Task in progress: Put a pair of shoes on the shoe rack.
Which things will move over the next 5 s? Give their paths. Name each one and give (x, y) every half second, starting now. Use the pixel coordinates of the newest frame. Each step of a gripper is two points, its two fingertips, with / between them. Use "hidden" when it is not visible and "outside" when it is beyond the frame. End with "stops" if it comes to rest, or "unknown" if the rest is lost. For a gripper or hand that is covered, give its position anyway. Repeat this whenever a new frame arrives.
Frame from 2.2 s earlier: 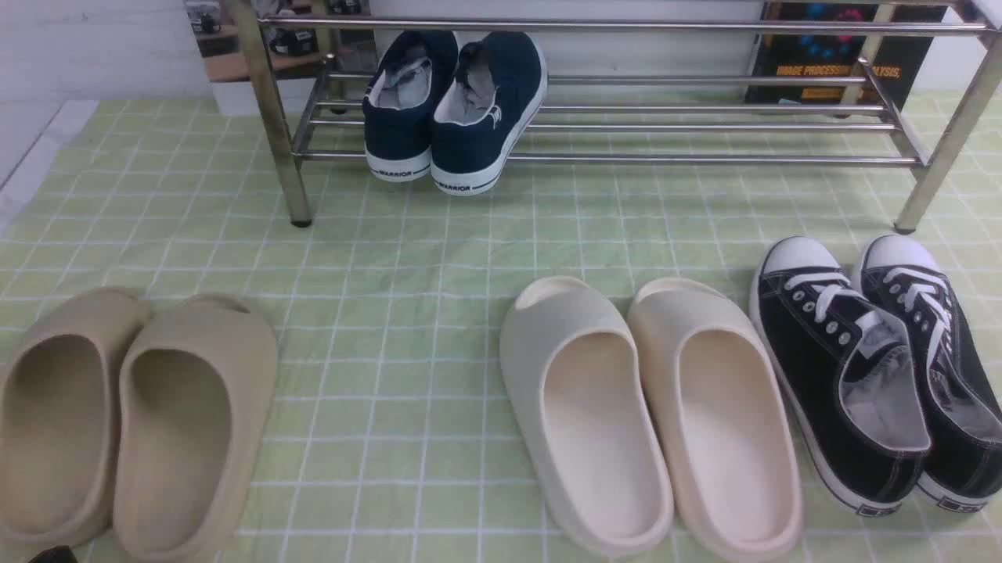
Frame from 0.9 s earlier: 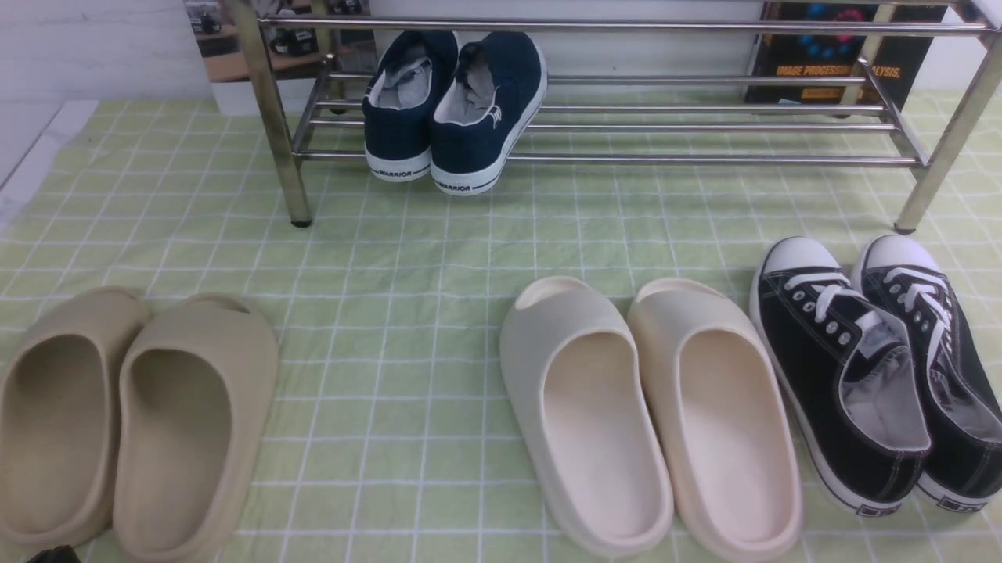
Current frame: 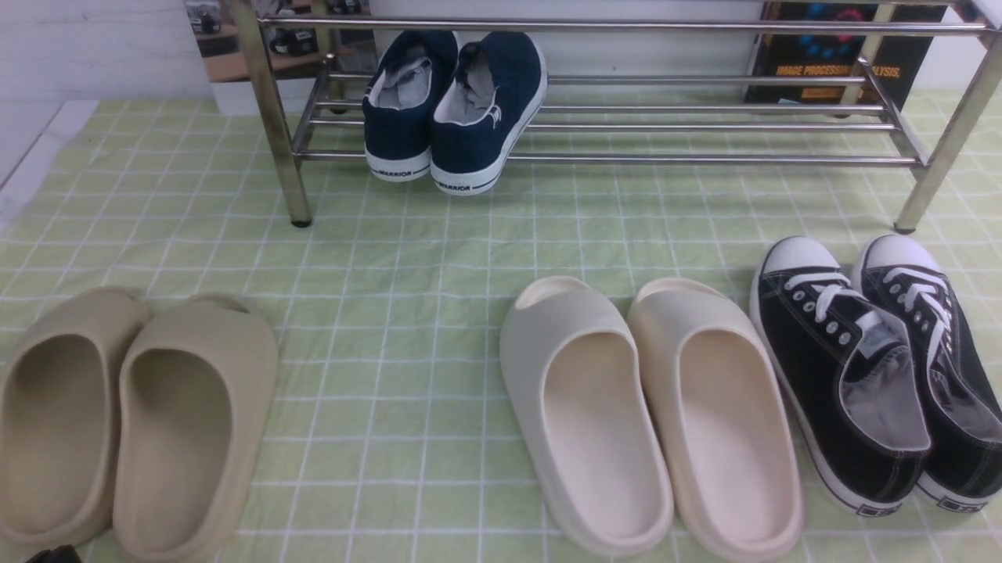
black canvas sneaker: (838, 375) (838, 375) (838, 375) (842, 372) (825, 245) (791, 151) (756, 131) (732, 116) (721, 113) stops
robot's right gripper: outside outside (875, 429)/(896, 415) (822, 450)/(840, 441) (848, 286)/(850, 285) (769, 210)/(770, 209) (732, 170)/(734, 169) (710, 147)/(712, 146) (702, 142)/(713, 138) (742, 154)/(801, 134) (916, 379)/(975, 365)

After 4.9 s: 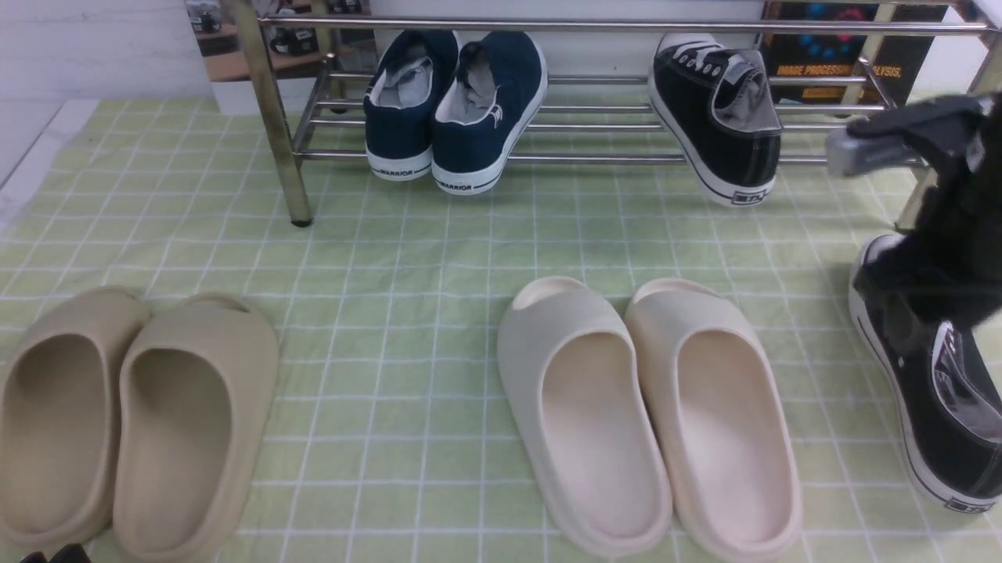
black canvas sneaker: (932, 372) (938, 342) (959, 250) (919, 198) (849, 138) (804, 113) (802, 113) (809, 114) stops
robot's right gripper: (870, 322)/(929, 304) (916, 451)/(952, 444) (963, 372)/(967, 371) (911, 250)/(915, 249) (842, 201)/(845, 200) (789, 170)/(791, 168) (785, 168)/(796, 162) (833, 131)/(884, 108) (866, 227)/(884, 220) (861, 189)/(876, 184) (888, 174)/(905, 169)

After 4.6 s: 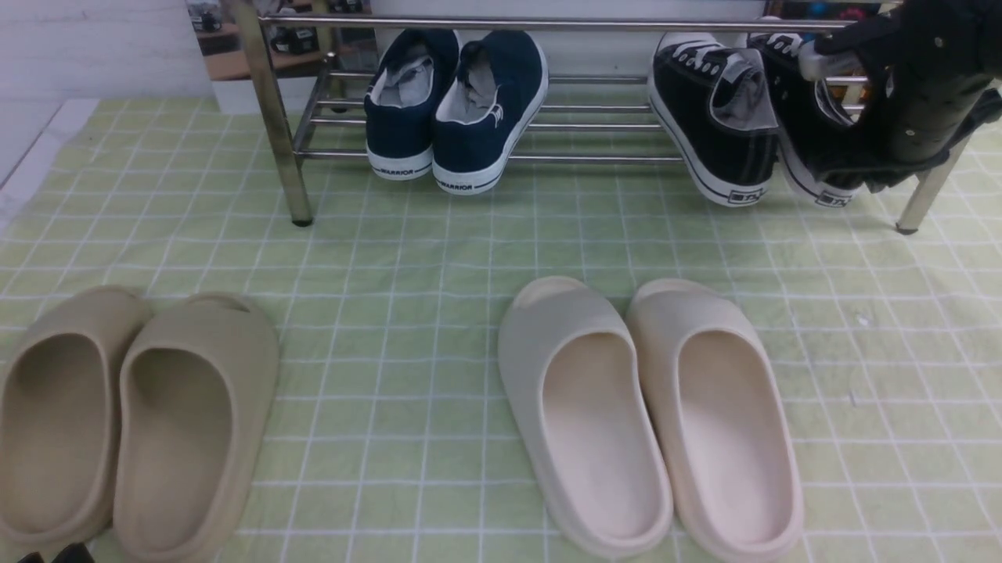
robot's right gripper: (864, 186)/(879, 181) (920, 144)/(939, 139) outside outside outside outside outside outside stops

